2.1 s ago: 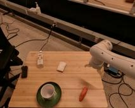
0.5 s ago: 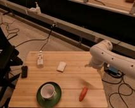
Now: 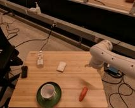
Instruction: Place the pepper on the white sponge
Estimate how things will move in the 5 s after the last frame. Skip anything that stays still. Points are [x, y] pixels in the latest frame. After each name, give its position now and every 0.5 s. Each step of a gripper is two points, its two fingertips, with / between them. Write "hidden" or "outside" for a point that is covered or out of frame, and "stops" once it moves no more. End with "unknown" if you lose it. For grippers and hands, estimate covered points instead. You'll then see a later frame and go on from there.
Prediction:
red pepper: [83, 94] [83, 94] [83, 94] [83, 94] [83, 94] [83, 94] [83, 94] [84, 94] [84, 91] [80, 85] [75, 76]
robot's right gripper: [88, 68]/[103, 76] [87, 69]/[102, 77] [84, 73]/[98, 82] [82, 80]/[95, 89] [80, 81]/[94, 91] [81, 84]/[94, 95] [82, 88]/[93, 97] [86, 90]/[89, 92] [88, 87]/[89, 87] [84, 81]/[85, 81] [79, 71]/[79, 72]

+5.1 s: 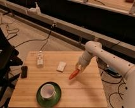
red pepper: [74, 74] [74, 74] [73, 73] [73, 73] [74, 73] [73, 70] [71, 64] [67, 61] [63, 61] [62, 63] [62, 63]
robot's right gripper: [79, 71]/[80, 72] [79, 71]/[79, 72] [78, 70]/[79, 71] [78, 70]/[79, 71] [78, 70]/[79, 71] [79, 69]/[79, 69] [77, 60]/[77, 61] [71, 58]/[71, 58] [67, 58]/[68, 60] [65, 59]/[70, 66] [65, 57]/[71, 67]

